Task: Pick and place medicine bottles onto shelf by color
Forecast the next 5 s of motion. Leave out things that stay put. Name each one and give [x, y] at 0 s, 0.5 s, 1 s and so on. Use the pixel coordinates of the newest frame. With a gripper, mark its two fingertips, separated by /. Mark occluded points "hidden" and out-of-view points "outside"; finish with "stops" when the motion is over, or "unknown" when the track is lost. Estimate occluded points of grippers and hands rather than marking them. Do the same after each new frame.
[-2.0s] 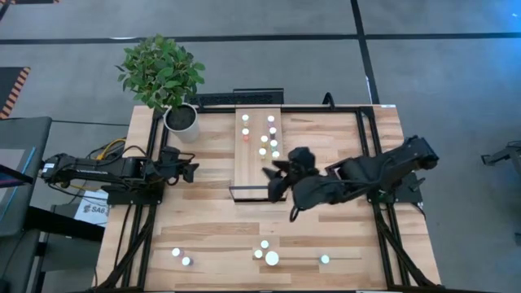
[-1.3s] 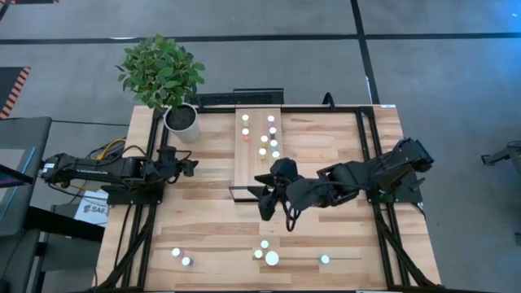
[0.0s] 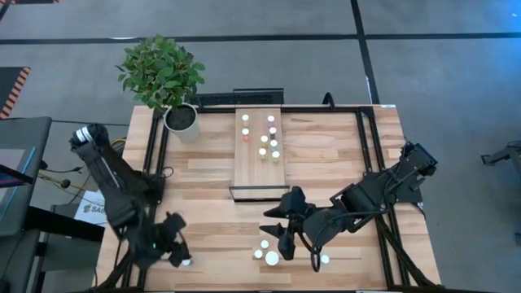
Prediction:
robot's left gripper: [184, 252]/[190, 258] [168, 250]/[178, 255] [170, 249]/[180, 254] [174, 250]/[184, 254] [175, 252]/[182, 254] [181, 243]/[186, 246] [195, 210]/[200, 214] [210, 160]/[215, 163] [224, 147]/[228, 151] [239, 145]/[242, 149] [241, 145]/[245, 149]
robot's right gripper: [260, 227]/[264, 213] [260, 228]/[265, 214] [261, 229]/[265, 214] [262, 228]/[266, 214] [262, 228]/[266, 214] [263, 229]/[267, 214] [282, 216]/[285, 201] [279, 190]/[283, 175] [283, 152]/[290, 141] [294, 141]/[301, 129] [303, 138]/[310, 127]

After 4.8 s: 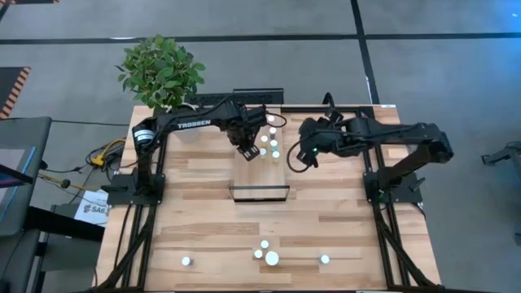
robot's left gripper: [241, 145]/[245, 149] [244, 144]/[247, 148] [241, 146]/[244, 150] [243, 148]/[247, 152] [244, 145]/[249, 152] [240, 141]/[245, 148] [232, 153]/[238, 161] [203, 223]/[213, 227] [182, 255]/[192, 259] [184, 258]/[193, 262] [186, 262]/[192, 265]
robot's right gripper: [302, 137]/[310, 126] [303, 138]/[310, 128] [301, 142]/[307, 131] [300, 142]/[306, 131] [300, 142]/[306, 131] [300, 142]/[306, 131] [298, 166]/[301, 155] [329, 220]/[326, 207] [333, 247]/[330, 234] [326, 245]/[325, 233] [326, 244]/[325, 232]

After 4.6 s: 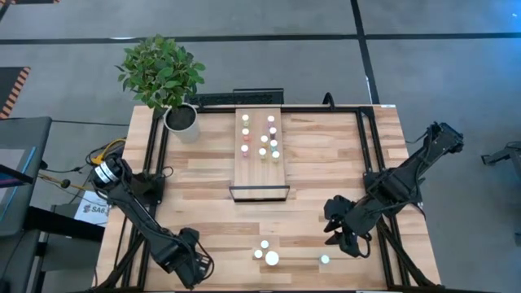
robot's left gripper: [184, 259]/[194, 263] [187, 263]/[192, 265] [192, 249]/[198, 251] [204, 195]/[209, 196] [221, 158]/[226, 160] [232, 161]/[236, 163] [237, 164]/[241, 166] stops
robot's right gripper: [326, 245]/[325, 233] [326, 244]/[325, 231] [332, 238]/[330, 224] [341, 223]/[339, 209] [331, 208]/[331, 195] [328, 200]/[329, 187] stops

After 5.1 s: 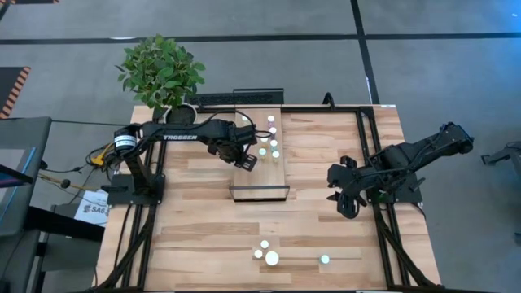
robot's left gripper: [236, 162]/[241, 164] [236, 160]/[241, 163] [240, 158]/[246, 162] [238, 159]/[245, 162] [243, 159]/[250, 162] [236, 159]/[243, 163] [244, 159]/[250, 162] [242, 158]/[249, 161] [241, 149]/[248, 152] [263, 157]/[269, 162] [256, 223]/[263, 229]
robot's right gripper: [327, 200]/[328, 188] [326, 200]/[327, 188] [326, 200]/[327, 188] [326, 200]/[327, 188] [326, 200]/[327, 188] [326, 200]/[327, 188] [326, 200]/[327, 188] [326, 200]/[327, 188] [326, 200]/[327, 188] [326, 201]/[328, 188] [335, 219]/[334, 206]

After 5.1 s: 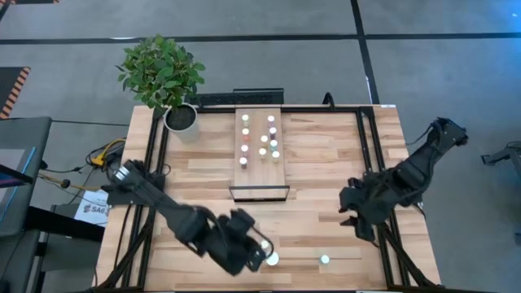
robot's left gripper: [254, 239]/[261, 245] [251, 257]/[257, 264] [244, 268]/[250, 275] [242, 271]/[248, 278] [241, 271]/[248, 279] [240, 271]/[247, 278] [239, 270]/[245, 277] [244, 262]/[251, 269] [249, 235]/[257, 241] [242, 203]/[250, 207] [216, 181]/[224, 186]
robot's right gripper: [340, 226]/[339, 212] [344, 248]/[348, 236] [330, 264]/[336, 254] [323, 267]/[329, 256] [319, 267]/[325, 257] [321, 266]/[327, 256] [323, 264]/[327, 258] [331, 214]/[334, 207] [319, 155]/[322, 148] [305, 139]/[309, 134] [293, 152]/[297, 147]

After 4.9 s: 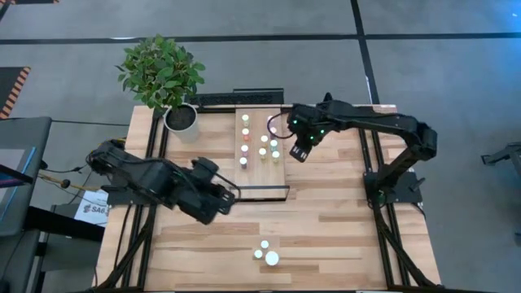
robot's left gripper: [218, 186]/[227, 190] [205, 160]/[212, 166] [201, 154]/[207, 161] [201, 154]/[207, 161] [201, 152]/[207, 159] [203, 150]/[210, 156] [235, 168]/[243, 174] [256, 194]/[264, 199] [256, 227]/[261, 237] [253, 249]/[258, 259] [252, 261]/[257, 271]
robot's right gripper: [297, 149]/[301, 144] [279, 165]/[283, 160] [270, 171]/[275, 167] [270, 173]/[274, 168] [271, 174]/[277, 166] [283, 172]/[288, 162] [329, 188]/[329, 174] [346, 202]/[349, 189] [330, 228]/[333, 216] [329, 237]/[336, 228] [319, 254]/[323, 241]

